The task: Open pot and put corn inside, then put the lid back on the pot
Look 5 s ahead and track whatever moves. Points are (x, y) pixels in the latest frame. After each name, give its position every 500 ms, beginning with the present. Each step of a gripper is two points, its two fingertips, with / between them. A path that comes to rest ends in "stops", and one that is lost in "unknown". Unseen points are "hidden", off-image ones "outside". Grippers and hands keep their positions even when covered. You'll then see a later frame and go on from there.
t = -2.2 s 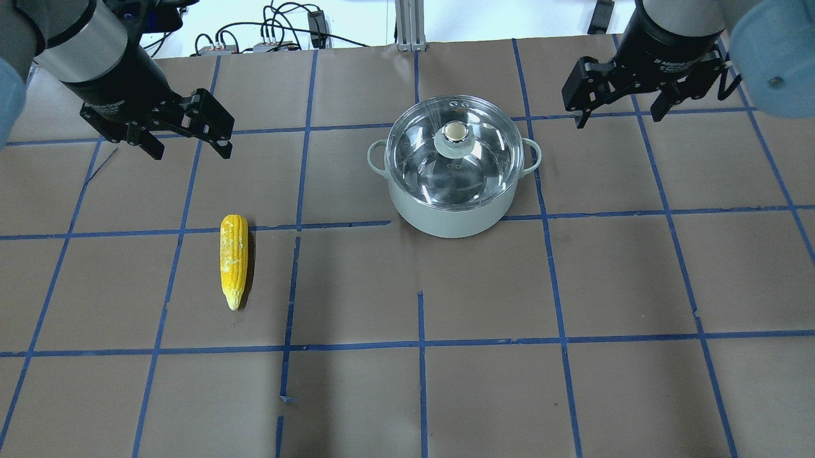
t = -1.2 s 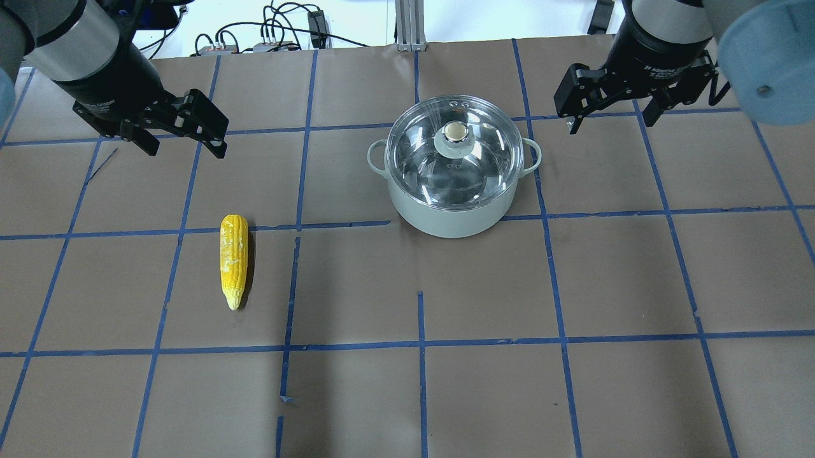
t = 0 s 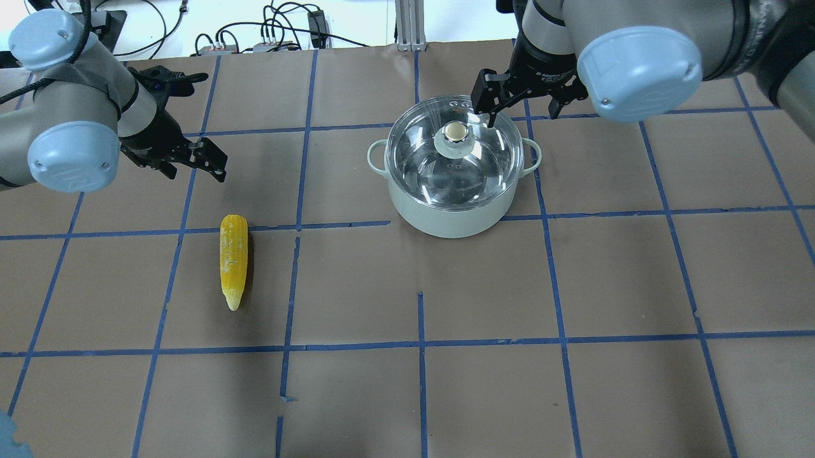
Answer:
yellow corn cob: (234, 261) (234, 261) (234, 261) (234, 261) (234, 261) (234, 261) (236, 259) (238, 256) (233, 249) (229, 235) (279, 205)
glass pot lid with knob: (455, 151) (455, 151) (455, 151) (455, 151) (455, 151) (455, 151) (456, 151) (458, 151) (459, 149) (472, 114) (519, 83)
robot's left gripper: (176, 175)/(221, 177) (186, 205)/(232, 197) (190, 231)/(235, 222) (193, 232)/(239, 223) (202, 232)/(247, 225) (204, 234)/(249, 226) (225, 237)/(253, 230) (235, 229)/(244, 227) (229, 220)/(237, 218) (220, 205)/(227, 203) (263, 176)/(270, 172)
robot's right gripper: (491, 122)/(548, 115) (453, 125)/(506, 112) (435, 129)/(484, 116) (439, 113)/(490, 108) (438, 117)/(489, 116) (437, 123)/(486, 123) (438, 130)/(483, 130) (445, 136)/(475, 135) (446, 134)/(474, 133) (456, 92)/(485, 91) (506, 54)/(538, 51)

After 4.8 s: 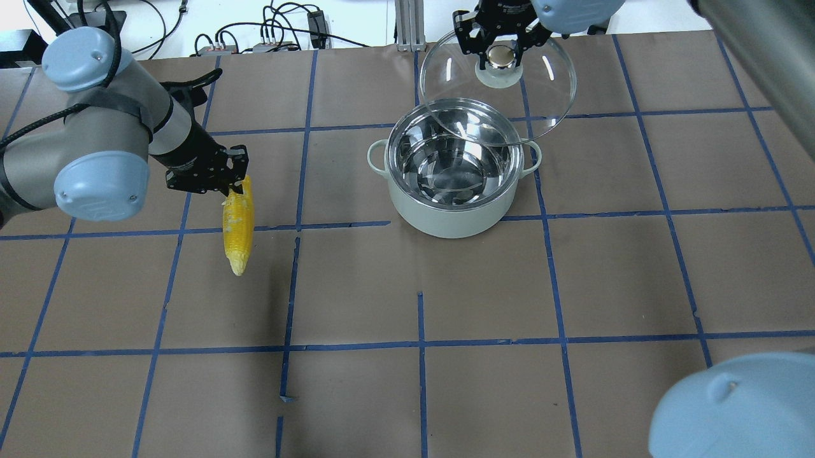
yellow corn cob: (238, 225) (340, 174) (385, 151) (423, 131) (444, 147) (462, 162) stops
glass pot lid with knob: (498, 84) (549, 80) (574, 84) (597, 89) (599, 124) (596, 156) (537, 140) (496, 144) (458, 148) stops
robot's left gripper: (234, 192)/(241, 189) (325, 145)/(332, 140) (383, 115)/(389, 109) (401, 111)/(413, 100) (372, 137)/(413, 107) (264, 154)/(311, 140) (175, 150)/(228, 139) (139, 120)/(202, 110) (140, 116)/(205, 108) (142, 126)/(207, 118) (149, 150)/(214, 143)
robot's right gripper: (484, 64)/(515, 62) (535, 54)/(569, 51) (550, 63)/(585, 60) (581, 62)/(618, 61) (583, 104)/(620, 103) (582, 130)/(619, 129) (523, 117)/(557, 116) (474, 125)/(505, 123) (445, 129)/(473, 127) stops

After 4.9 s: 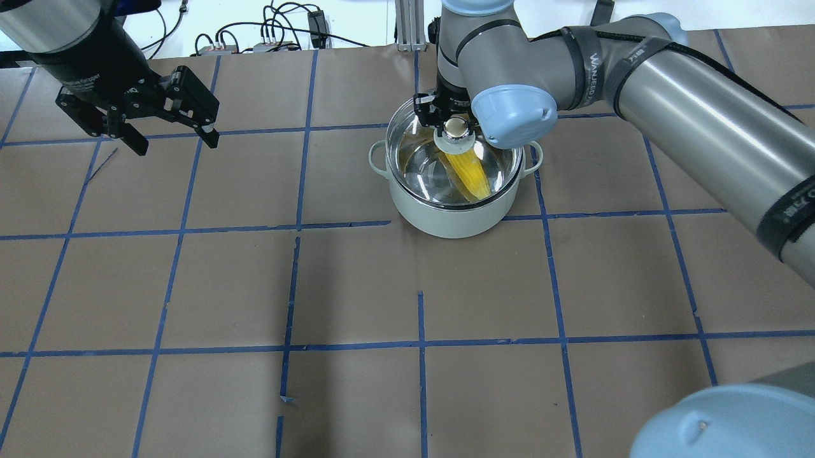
robot's right gripper: (441, 132)/(468, 130) (441, 134)/(468, 133) (441, 132)/(468, 131) (442, 133)/(469, 132) (443, 135)/(471, 134) (440, 134)/(470, 133) (441, 101)/(493, 99) (511, 72)/(570, 67) (555, 141)/(619, 140) (569, 158)/(634, 158) (576, 156)/(643, 154)

